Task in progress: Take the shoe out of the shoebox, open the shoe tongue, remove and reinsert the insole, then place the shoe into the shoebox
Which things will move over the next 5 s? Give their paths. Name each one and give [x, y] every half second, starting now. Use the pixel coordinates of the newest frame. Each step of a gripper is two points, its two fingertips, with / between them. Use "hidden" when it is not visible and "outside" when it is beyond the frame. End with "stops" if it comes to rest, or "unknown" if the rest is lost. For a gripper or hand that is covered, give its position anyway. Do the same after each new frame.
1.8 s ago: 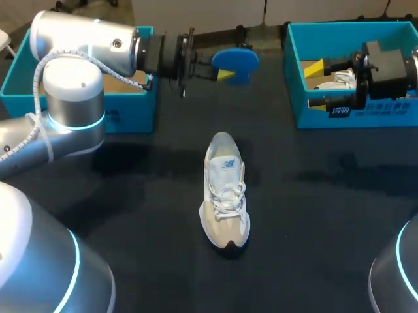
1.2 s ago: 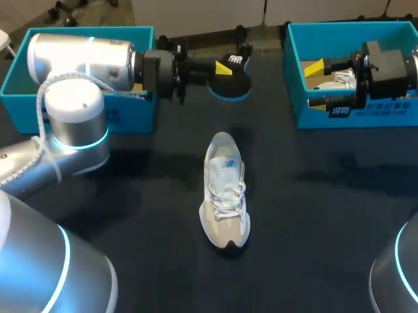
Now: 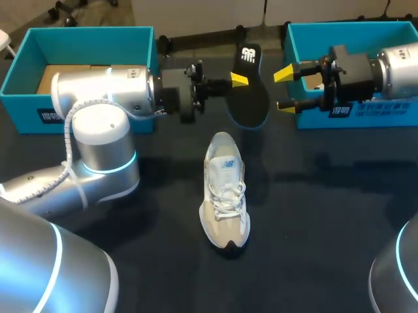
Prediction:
black insole with blue underside: [248, 89] [260, 89] [265, 89] [267, 88] [270, 84] [271, 76] [268, 67] [266, 64] [266, 63] [262, 63] [257, 65]
robot's left gripper: [248, 83]/[248, 85] [260, 82]/[260, 84] [264, 83]/[264, 85] [264, 77]/[264, 88] [246, 68]/[244, 100] [217, 79]/[211, 115] [202, 93]/[195, 129] [203, 95]/[197, 130] [203, 95]/[198, 130] [201, 110]/[194, 143] [193, 130]/[185, 161]
robot's right gripper: [274, 81]/[277, 105] [266, 89]/[268, 102] [261, 91]/[262, 100] [262, 95]/[262, 96] [269, 91]/[269, 92] [269, 87]/[269, 87] [264, 80]/[264, 80] [262, 81]/[262, 81] [262, 81]/[262, 81] [258, 83]/[259, 83] [257, 82]/[257, 82]

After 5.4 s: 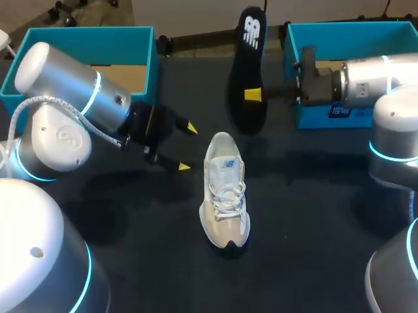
black insole with blue underside: [248, 74] [240, 75] [228, 90] [224, 98] [223, 104] [222, 114] [220, 125] [219, 137] [221, 141] [223, 142] [223, 148]
robot's left gripper: [194, 136]/[188, 167] [197, 144]/[192, 175] [199, 149]/[195, 179] [198, 147]/[194, 177] [196, 146]/[193, 177] stops
robot's right gripper: [245, 96]/[245, 95] [238, 95]/[238, 95] [225, 111]/[225, 110] [223, 113]/[223, 112] [221, 124]/[221, 123] [221, 134]/[221, 134] [219, 146]/[219, 145] [219, 160]/[219, 159] [218, 161]/[218, 159] [215, 152]/[216, 148] [216, 145]/[216, 144]

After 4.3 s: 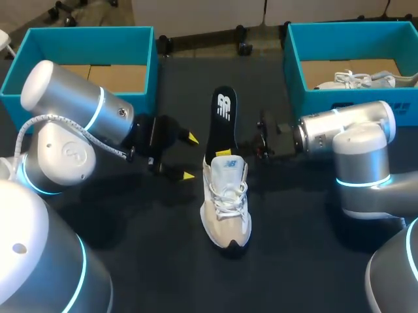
black insole with blue underside: [223, 140] [223, 146] [224, 152] [224, 161] [225, 161] [225, 162] [226, 169] [226, 176] [227, 181] [227, 185] [227, 190]
robot's right gripper: [216, 157]/[217, 153] [215, 145]/[215, 143] [218, 154]/[218, 154] [215, 168]/[215, 168] [214, 156]/[214, 152] [220, 149]/[220, 147] [220, 162]/[221, 161] [221, 171]/[221, 171] [218, 158]/[219, 155] [220, 161]/[220, 160] [220, 171]/[220, 171]

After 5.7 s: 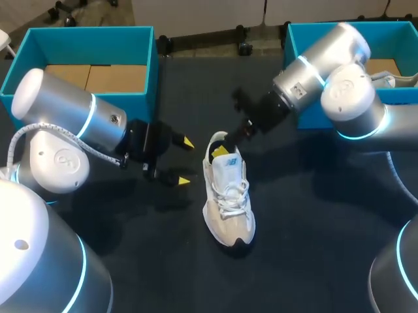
robot's left gripper: [191, 150]/[187, 181] [188, 143]/[184, 173] [175, 132]/[170, 164] [172, 132]/[166, 164] [176, 136]/[171, 168] [178, 137]/[173, 169] [174, 127]/[168, 159] [157, 110]/[150, 143] [150, 102]/[142, 135] stops
robot's right gripper: [215, 158]/[216, 152] [213, 146]/[217, 140] [221, 140]/[222, 138] [215, 146]/[215, 146] [214, 146]/[218, 142] [212, 142]/[218, 133] [213, 125]/[223, 115] [224, 123]/[229, 120] [230, 121]/[230, 121] [233, 128]/[233, 128] [228, 139]/[228, 139]

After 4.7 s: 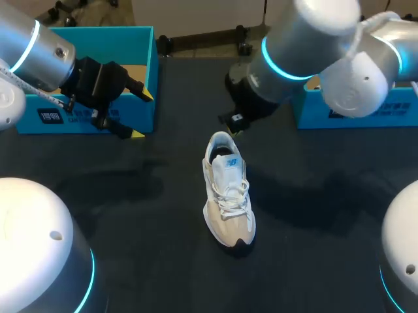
robot's right gripper: [232, 134]/[232, 134] [224, 143]/[224, 143] [228, 152]/[228, 152] [225, 166]/[225, 166] [226, 175]/[226, 175] [226, 158]/[226, 158] [224, 165]/[224, 165] [227, 162]/[227, 162] [225, 167]/[228, 167] [211, 169]/[239, 165] [209, 171]/[242, 166]

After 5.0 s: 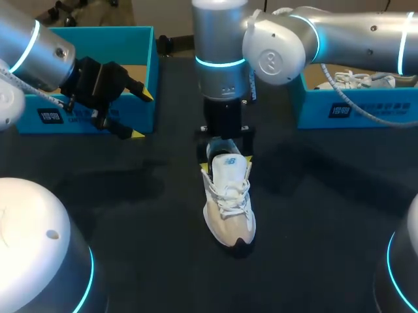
robot's right gripper: [209, 171]/[242, 166] [207, 162]/[241, 156] [207, 159]/[239, 151] [221, 168]/[230, 166] [227, 173]/[234, 172] [224, 161]/[237, 155] [213, 149]/[236, 124] [217, 153]/[235, 124] [219, 149]/[223, 118] [222, 151]/[221, 123] [223, 152]/[222, 130]

